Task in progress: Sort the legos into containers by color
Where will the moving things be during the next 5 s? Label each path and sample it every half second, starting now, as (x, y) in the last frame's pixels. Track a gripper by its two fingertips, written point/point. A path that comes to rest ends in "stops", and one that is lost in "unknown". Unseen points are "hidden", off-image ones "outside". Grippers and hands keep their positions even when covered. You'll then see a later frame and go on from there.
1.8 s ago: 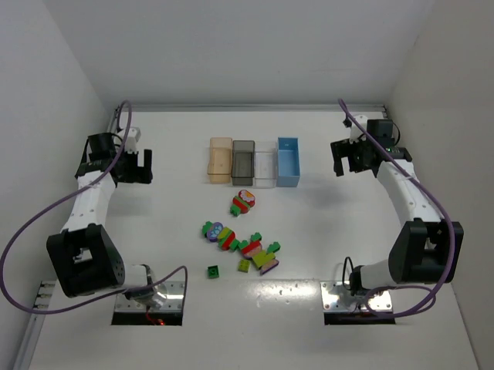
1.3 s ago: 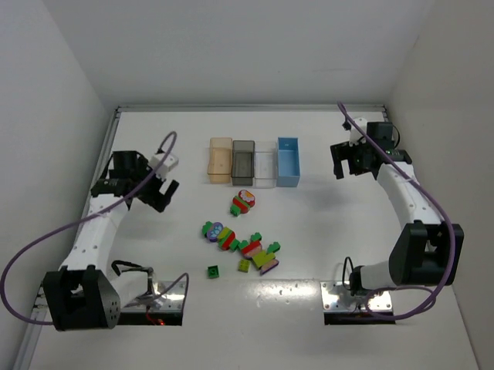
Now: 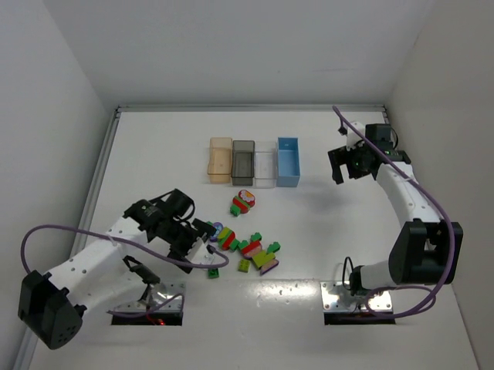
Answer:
robot's left gripper: (209, 239)/(194, 262) (220, 244)/(201, 263) (223, 249)/(203, 263) (218, 261)/(197, 270) (220, 262)/(199, 271) (221, 266)/(202, 272) (220, 271)/(205, 276) (228, 266)/(219, 270) (252, 200)/(250, 210) (254, 142)/(259, 148) (278, 133)/(284, 137)
robot's right gripper: (334, 177)/(359, 168) (333, 179)/(359, 170) (333, 179)/(359, 170) (333, 182)/(358, 173) (333, 184)/(358, 175) (335, 189)/(360, 180) (337, 191)/(363, 182) (338, 192)/(363, 183) (330, 174)/(354, 166) (322, 160)/(346, 153) (323, 156)/(349, 151)

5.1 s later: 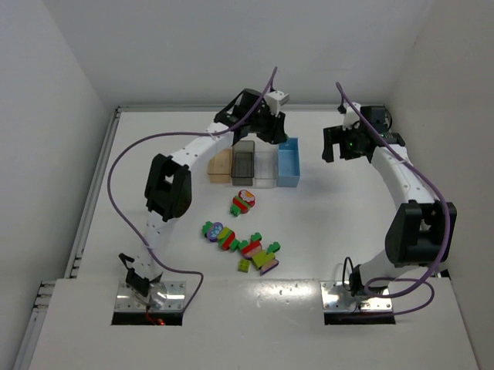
robot's left gripper: (280, 136)/(286, 139) (286, 145)/(292, 149) (287, 137)/(297, 144) (244, 95)/(260, 102) (159, 128)/(176, 129) (139, 162)/(159, 165) (124, 172)/(144, 174) (124, 176)/(144, 178) (124, 180)/(143, 182) (126, 182)/(145, 183) (128, 183)/(146, 184)
robot's right gripper: (323, 156)/(349, 151) (323, 156)/(349, 151) (324, 156)/(349, 151) (281, 182)/(293, 164) (289, 236)/(286, 219) (265, 249)/(254, 232) (258, 261)/(245, 248) (250, 273)/(236, 264) (250, 275)/(236, 267) (250, 270)/(237, 262) (247, 267)/(238, 262)

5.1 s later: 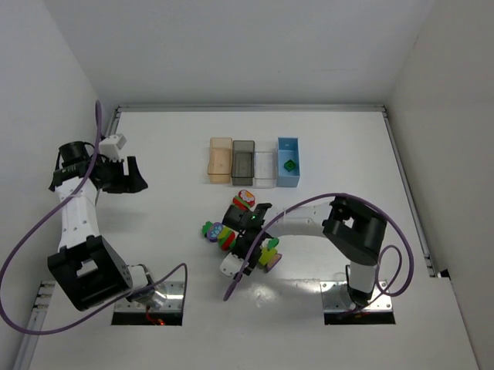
robot's left gripper: (128, 184)/(147, 185) (129, 185)/(148, 185) (127, 177)/(146, 175) (123, 168)/(147, 163) (111, 141)/(140, 142) (122, 150)/(149, 148) (125, 154)/(151, 152) (125, 155)/(151, 153) (127, 154)/(153, 153) (149, 157)/(172, 163) (205, 195)/(219, 203)
robot's right gripper: (245, 267)/(237, 262) (199, 222)/(196, 212) (240, 148)/(245, 142) (263, 141)/(270, 137) (273, 139)/(279, 136) (271, 145)/(277, 142) (264, 154)/(271, 150) (263, 156)/(269, 152) (262, 157)/(272, 151) (256, 149)/(270, 138) (289, 159)/(306, 149)

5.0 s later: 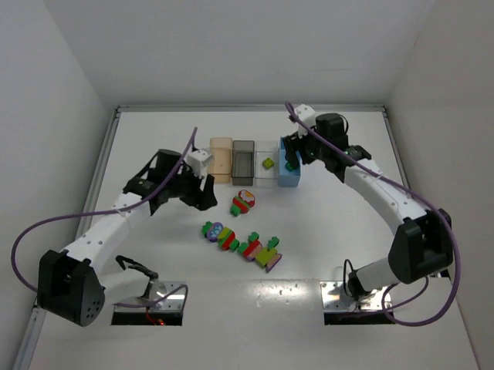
red oval flower brick: (247, 198) (247, 198) (247, 198) (247, 198) (245, 199) (254, 200) (256, 200) (258, 193) (257, 184) (250, 152) (245, 154)
red curved brick: (240, 206) (240, 206) (240, 206) (240, 206) (238, 207) (245, 207) (246, 207) (248, 201) (245, 200) (229, 196) (212, 181)
green flat plate: (242, 203) (242, 203) (242, 203) (242, 203) (240, 203) (248, 205) (249, 204) (251, 198) (249, 198) (232, 194) hidden
robot's left gripper: (203, 193)/(217, 202) (224, 206)/(238, 215) (227, 210)/(241, 218) (234, 207)/(242, 212) (230, 208)/(237, 214) (238, 206)/(244, 213) (238, 205)/(244, 213) (240, 197)/(247, 205) (239, 197)/(245, 205) (223, 199)/(230, 206) (201, 180)/(209, 186)
robot's right gripper: (286, 156)/(303, 145) (312, 166)/(331, 156) (317, 165)/(337, 157) (316, 167)/(335, 159) (298, 175)/(315, 169) (269, 176)/(277, 177) (260, 183)/(266, 185) (256, 189)/(261, 190) (255, 187)/(257, 187) (250, 150)/(254, 150) (241, 154)/(248, 154)

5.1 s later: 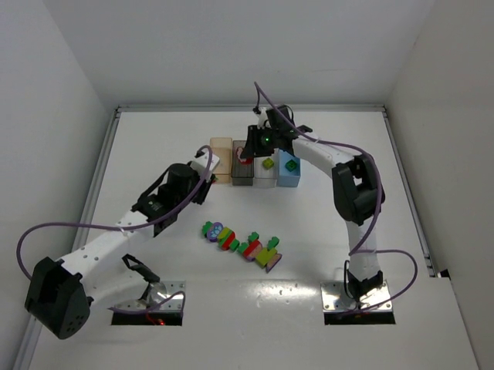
red oval flower brick: (245, 155) (244, 164) (240, 165) stops
red curved brick: (210, 178) (211, 177) (213, 178) (215, 178) (216, 177) (217, 177) (217, 175) (219, 172) (238, 153) (252, 152) (295, 139)
green flat plate: hidden (215, 174) (216, 175) (217, 175) (219, 174) (220, 173) (220, 172) (222, 168) (242, 149) (256, 149) (299, 137)
robot's left gripper: (200, 179)/(208, 185) (201, 177)/(209, 183) (203, 179)/(211, 185) (208, 177)/(215, 184) (208, 176)/(216, 183) (209, 176)/(216, 182) (209, 175)/(217, 182) (209, 180)/(216, 186) (208, 186)/(216, 192) (212, 164)/(220, 165) (245, 152)/(252, 152)
robot's right gripper: (243, 156)/(249, 155) (238, 160)/(253, 158) (226, 159)/(232, 159) (222, 170)/(224, 171) (219, 173)/(221, 173) (217, 175)/(220, 176) (219, 174)/(220, 175) (221, 168)/(222, 168) (245, 154)/(246, 155) (259, 153)/(261, 154) (297, 141)/(301, 142)

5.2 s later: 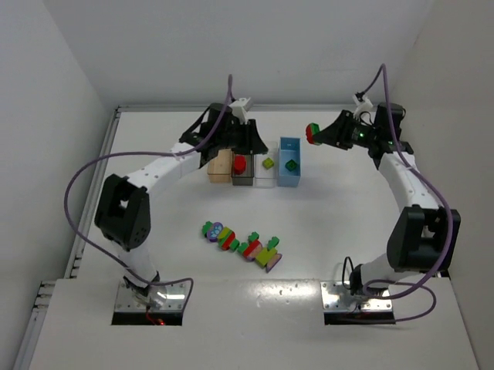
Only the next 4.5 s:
red curved brick: (310, 134) (322, 140) (326, 144) (319, 145) (298, 144) (280, 151) (276, 153) (271, 154) stops
green flat plate: (315, 133) (327, 139) (331, 143) (324, 144) (302, 142) (284, 149) (280, 151) (274, 151) stops
robot's left gripper: (260, 147)/(267, 148) (280, 147)/(288, 149) (282, 146)/(292, 149) (283, 148)/(295, 154) (270, 147)/(272, 155) (272, 153)/(273, 158) (268, 153)/(268, 157) (270, 150)/(269, 153) (269, 149)/(269, 151) (267, 153)/(267, 154)
robot's right gripper: (312, 137)/(317, 138) (326, 146)/(331, 149) (330, 146)/(335, 149) (325, 148)/(329, 150) (303, 144)/(304, 147) (284, 153)/(284, 155) (280, 154)/(281, 156) (276, 155)/(276, 157) stops

